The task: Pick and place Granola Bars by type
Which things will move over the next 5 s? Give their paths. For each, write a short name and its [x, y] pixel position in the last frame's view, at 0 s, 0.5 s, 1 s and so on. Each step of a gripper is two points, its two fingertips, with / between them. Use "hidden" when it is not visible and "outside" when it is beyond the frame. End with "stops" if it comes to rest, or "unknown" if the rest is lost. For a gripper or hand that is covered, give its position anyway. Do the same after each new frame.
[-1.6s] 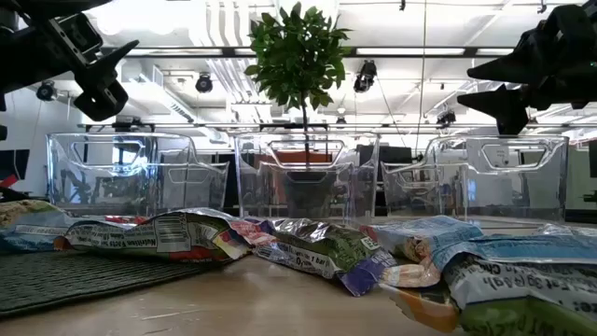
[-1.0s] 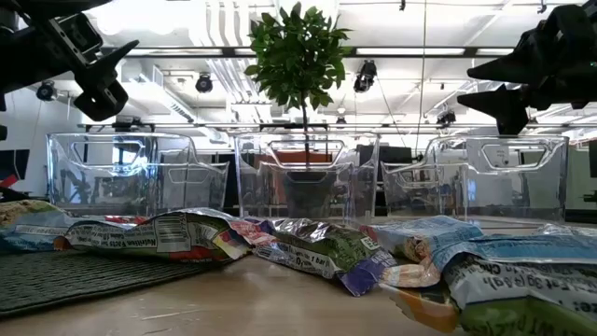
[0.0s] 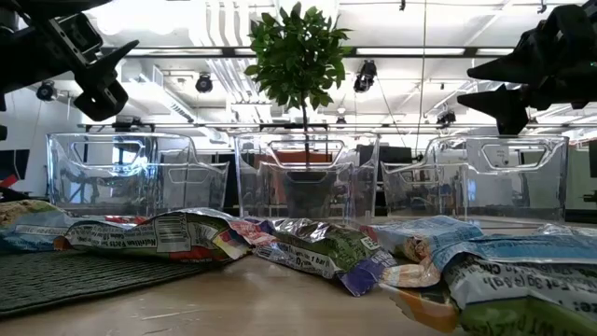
robot's right gripper: [466, 77]/[457, 101] [462, 76]/[455, 99] [456, 72]/[455, 103] [457, 37]/[450, 69] [433, 8]/[438, 41] outside outside outside outside outside [539, 44]/[544, 53]

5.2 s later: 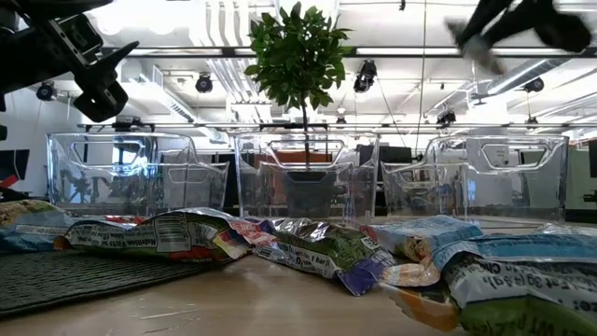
granola bar with orange ends: [476, 47] [455, 183] [450, 204] [448, 212] stops
granola bar with purple ends: hidden hidden hidden hidden hidden hidden hidden hidden [582, 187] [467, 175] [312, 173]
robot's left gripper: [133, 45]/[110, 8] [133, 45]/[110, 8] [146, 47]/[128, 13] [154, 53]/[144, 23] [144, 6]/outside [160, 8]/outside [157, 11]/outside [151, 17]/outside [151, 22]/outside [154, 25]/outside [156, 27]/outside
robot's right gripper: [458, 51]/[464, 57] [444, 120]/[463, 128] [424, 98]/[447, 110] [419, 98]/[439, 110] [465, 77]/[482, 102] [593, 71]/outside outside outside outside [379, 67]/[386, 73] [299, 132]/[314, 141]

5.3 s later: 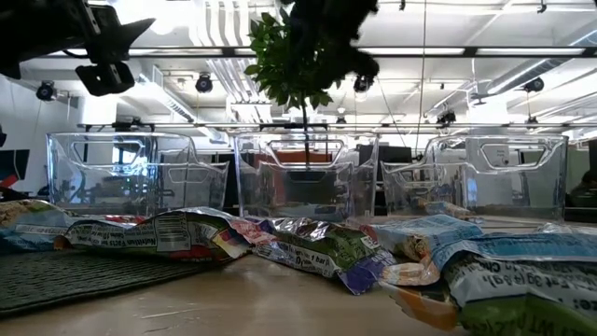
granola bar with red ends: [49, 227] [49, 227] [49, 227] [49, 227] [49, 227] [49, 227] [56, 229] [58, 229] [83, 125] [131, 87] [153, 168]
robot's left gripper: [159, 28]/outside [174, 15]/outside [128, 36]/[126, 1] [78, 78]/[79, 36] [61, 154]/[72, 138] [24, 216]/[46, 217] [83, 239]/[108, 236] [85, 244]/[110, 240] [103, 187]/[110, 184] [157, 74]/[164, 71] [156, 129]/[171, 128]
robot's right gripper: [284, 80]/[306, 96] [356, 55]/[375, 67] [384, 64]/[401, 72] [376, 86]/[387, 84] [366, 88]/[372, 82] [371, 94]/[376, 88] [373, 97]/[378, 91] [374, 97]/[380, 92] [374, 97]/[378, 91] [362, 89]/[366, 83] [364, 75]/[371, 72]

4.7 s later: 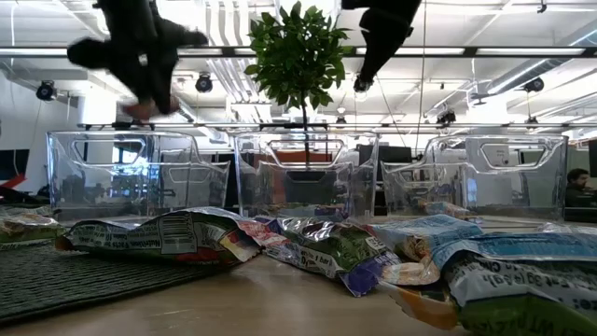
granola bar with red ends: [151, 107] [154, 208] stops
granola bar with orange ends: [560, 243] [560, 243] [560, 243] [560, 243] [560, 243] [560, 243] [560, 243] [552, 200] [535, 99] hidden [485, 140]
robot's left gripper: [160, 110]/[166, 109] [160, 109]/[175, 104] [60, 46]/[67, 18] [10, 90]/[5, 65] [64, 62]/[53, 38] [48, 88]/[34, 63] [34, 93]/[18, 64] [33, 91]/[19, 60] [36, 89]/[22, 59] [49, 84]/[37, 53] [55, 83]/[44, 53]
robot's right gripper: [363, 82]/[368, 78] [365, 76]/[372, 73] [368, 69]/[372, 81] [415, 63]/[423, 81] [409, 28]/[435, 59] [576, 98]/[521, 121] outside/[535, 218] outside/[538, 278] outside/[572, 146] outside [476, 107]/[485, 111]

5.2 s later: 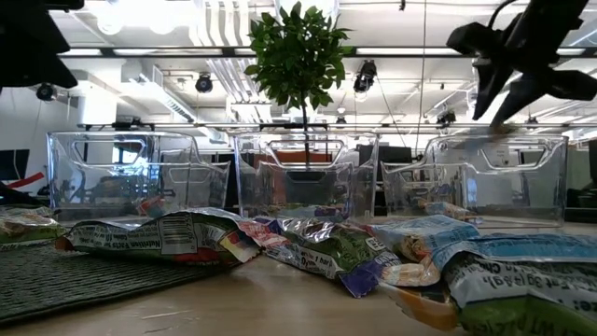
granola bar with orange ends: [485, 140] [489, 215] stops
granola bar with orange ends: [508, 285] [508, 285] [508, 285] [505, 283] [504, 279] [507, 202] [484, 70] [474, 187] [471, 213] stops
robot's left gripper: [69, 78]/[61, 48] [83, 81]/[81, 52] [70, 82]/[65, 52] [53, 84]/[42, 52] [25, 89]/[6, 56] [22, 92]/[2, 59] [53, 89]/[40, 59] [53, 84]/[43, 51] outside outside outside
robot's right gripper: [477, 122]/[491, 128] [435, 90]/[454, 114] [492, 73]/[484, 107] outside outside outside [475, 62]/[488, 64] [442, 134]/[465, 140] [396, 81]/[410, 95] [399, 118]/[420, 125] [393, 96]/[408, 100]

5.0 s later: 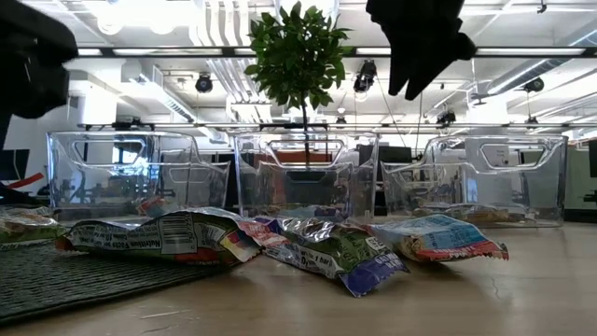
granola bar with orange ends: [24, 230] [26, 226] [59, 187] [187, 67] [293, 31] [321, 41] [323, 47] stops
red-ended granola bar with nutrition label: [170, 236] [167, 236] [150, 235] stops
robot's left gripper: outside outside [11, 205]/[22, 202] [202, 42]/[205, 35] [314, 17]/[315, 10] [322, 35]/[324, 30] [322, 38]/[323, 35] [319, 43]/[321, 39] [321, 42]/[322, 38] [322, 40]/[324, 36] [322, 40]/[325, 34]
robot's right gripper: [393, 96]/[408, 100] [392, 102]/[403, 104] [392, 86]/[402, 89] [420, 52]/[428, 67] [469, 9]/[468, 41] outside/[411, 21] outside/[379, 35] outside/[350, 38] [321, 5]/[348, 51] [328, 16]/[347, 49] [335, 32]/[342, 44]

